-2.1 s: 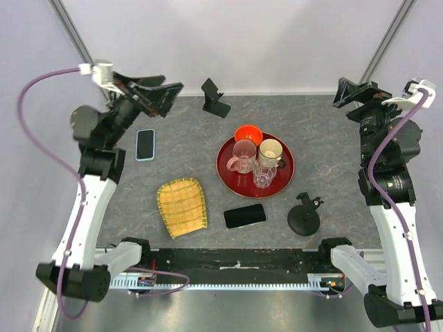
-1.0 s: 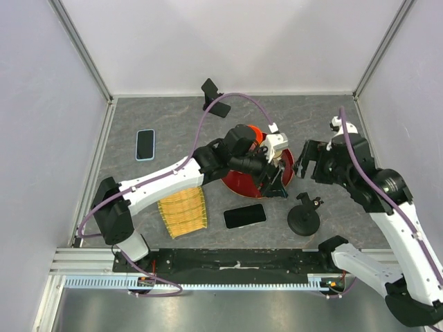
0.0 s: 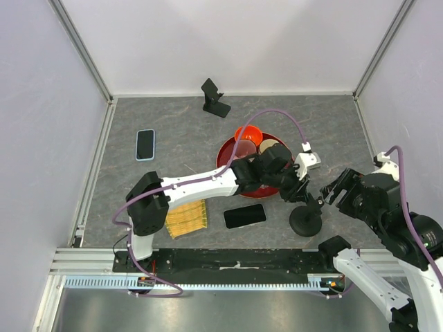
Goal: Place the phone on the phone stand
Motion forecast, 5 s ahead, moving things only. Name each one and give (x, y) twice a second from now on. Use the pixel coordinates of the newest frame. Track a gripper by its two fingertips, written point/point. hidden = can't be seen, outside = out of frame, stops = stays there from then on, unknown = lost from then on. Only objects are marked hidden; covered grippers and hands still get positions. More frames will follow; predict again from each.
black round-base phone stand: (306, 215) (307, 198) (308, 183) (308, 177) stops
robot's left gripper: (307, 196)/(308, 200) (307, 183)/(307, 183) (312, 168)/(312, 168) (305, 160)/(313, 166) (271, 160)/(286, 170) (222, 187)/(234, 193) (220, 209)/(228, 211) (224, 203)/(238, 206) (233, 208)/(245, 210) (234, 221)/(246, 225) (229, 203)/(241, 204)
robot's right gripper: (323, 189)/(343, 199) (325, 189)/(340, 198) (321, 181)/(337, 189) (318, 179)/(337, 188) (293, 185)/(316, 188) (260, 207)/(279, 202) (248, 225)/(268, 221) (255, 219)/(271, 224) (255, 217)/(273, 223) (257, 212)/(277, 219) (257, 212)/(277, 219)

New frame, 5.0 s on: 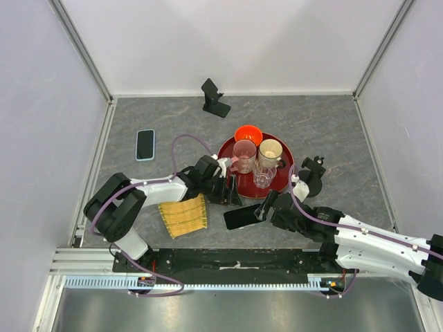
black phone: (244, 216) (248, 220) (258, 229) (258, 229) (258, 229) (258, 229) (256, 227) (255, 226) (263, 216) (267, 206) (268, 201)
robot's left gripper: (229, 203)/(241, 204) (237, 213)/(249, 215) (243, 229)/(255, 231) (224, 209)/(235, 212) (213, 211)/(225, 213) (213, 213)/(224, 215) (213, 213)/(224, 216) (213, 213)/(225, 216) (225, 218)/(238, 224) (249, 214)/(260, 220) (263, 217)/(263, 217)
robot's right gripper: (257, 212)/(277, 219) (257, 212)/(277, 219) (260, 214)/(280, 223) (250, 220)/(273, 224) (251, 219)/(273, 227) (251, 218)/(273, 228) (249, 218)/(269, 227) (252, 219)/(267, 225) (259, 205)/(275, 212) (263, 191)/(280, 197) (262, 193)/(280, 195)

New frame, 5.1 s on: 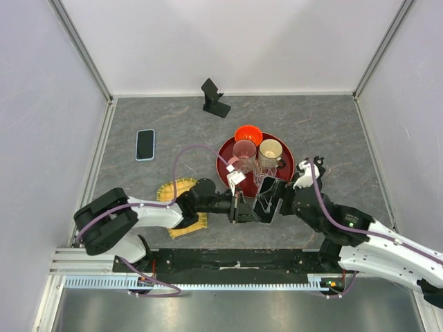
black phone: (268, 200) (259, 218) (255, 230) (253, 231) (253, 226) (258, 216) (302, 193) (359, 168) (344, 171) (340, 172) (337, 173)
robot's left gripper: (261, 219)/(261, 219) (246, 236)/(246, 236) (242, 243)/(242, 243) (242, 242)/(242, 242) (242, 237)/(242, 237) (244, 236)/(244, 236) (257, 189)/(261, 200) (292, 171)/(299, 178) (301, 164)/(305, 169) (305, 162)/(308, 166) (307, 159)/(309, 162)
robot's right gripper: (260, 195)/(280, 195) (260, 217)/(272, 201) (258, 225)/(262, 213) (254, 227)/(256, 221) (253, 224)/(254, 219) (253, 219)/(254, 217) (298, 182)/(301, 181) (364, 163)/(367, 163) (345, 167)/(348, 166) (340, 169)/(343, 168) (338, 169)/(341, 169)

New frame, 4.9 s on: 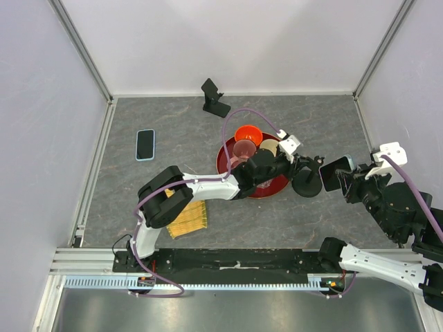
black phone: (337, 173) (333, 173) (325, 177) (304, 189) (291, 191) (284, 190) (282, 188) (278, 186) (280, 184) (288, 182) (299, 179)
black round-base phone stand: (308, 177) (308, 177) (310, 179) (306, 194) (301, 201) (298, 205) (297, 204) (296, 203) (294, 202) (299, 195) (304, 191)
robot's left gripper: (307, 159)/(309, 162) (307, 160)/(310, 164) (309, 163)/(309, 163) (307, 176)/(307, 176) (305, 185)/(305, 185) (301, 187)/(301, 187) (298, 186)/(298, 186) (295, 186)/(295, 186) (295, 186)/(295, 186) (292, 173)/(292, 173) (297, 167)/(297, 167)
robot's right gripper: (338, 169)/(341, 168) (333, 170)/(336, 169) (328, 172)/(331, 171) (303, 189)/(306, 187) (283, 194)/(285, 191) (281, 188)/(283, 186) (281, 187)/(283, 185) (277, 186)/(279, 184) (281, 188)/(282, 185) (290, 179)/(293, 178) (303, 174)/(306, 174)

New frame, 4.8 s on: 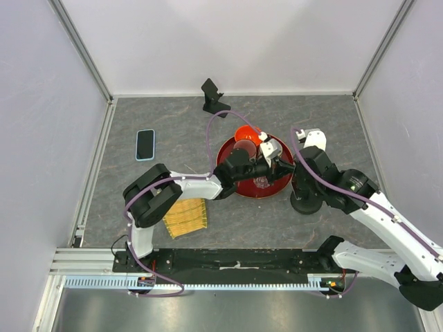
black phone: (299, 179) (298, 179) (297, 180) (303, 181) (306, 182) (308, 183) (310, 185) (310, 185) (310, 185) (311, 187) (311, 190)
robot's left gripper: (295, 167)/(295, 167) (296, 166)/(296, 166) (294, 166)/(295, 167) (275, 150)/(284, 158) (279, 157)/(286, 166) (293, 170)/(296, 178) (295, 174)/(297, 182) (297, 174)/(297, 184) (315, 166)/(308, 180) (316, 179)/(310, 186) (316, 181)/(315, 182)
robot's right gripper: (301, 174)/(304, 173) (304, 173)/(307, 173) (303, 174)/(306, 174) (308, 175)/(311, 175) (309, 174)/(331, 175) (319, 175)/(334, 177) (321, 176)/(333, 177) (321, 179)/(329, 179) (317, 178)/(337, 179) (326, 177)/(347, 177) (326, 177)/(347, 177)

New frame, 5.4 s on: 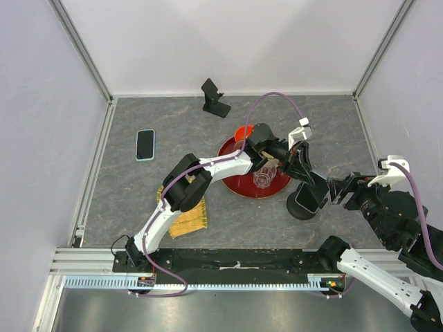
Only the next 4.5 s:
black phone: (311, 192) (319, 189) (295, 159) (202, 119) (140, 116) (110, 130) (107, 133) (111, 138) (111, 142) (110, 142)
black round-base phone stand: (306, 200) (304, 205) (279, 179) (195, 146) (142, 144) (120, 155) (116, 156) (118, 158) stops
robot's left gripper: (317, 184)/(316, 185) (323, 181)/(323, 182) (299, 148)/(300, 149) (186, 100)/(187, 100) (127, 98)/(128, 97) (101, 128)/(102, 128) (101, 125)/(103, 125) (106, 131)/(108, 130) (107, 138)/(108, 138) (106, 139)/(107, 139)
robot's right gripper: (328, 178)/(349, 178) (340, 176)/(361, 177) (343, 171)/(366, 171) (321, 172)/(343, 169) (314, 174)/(335, 169) (307, 176)/(329, 169) (307, 179)/(328, 171) (306, 180)/(328, 172) (308, 183)/(329, 173) (308, 184)/(328, 174)

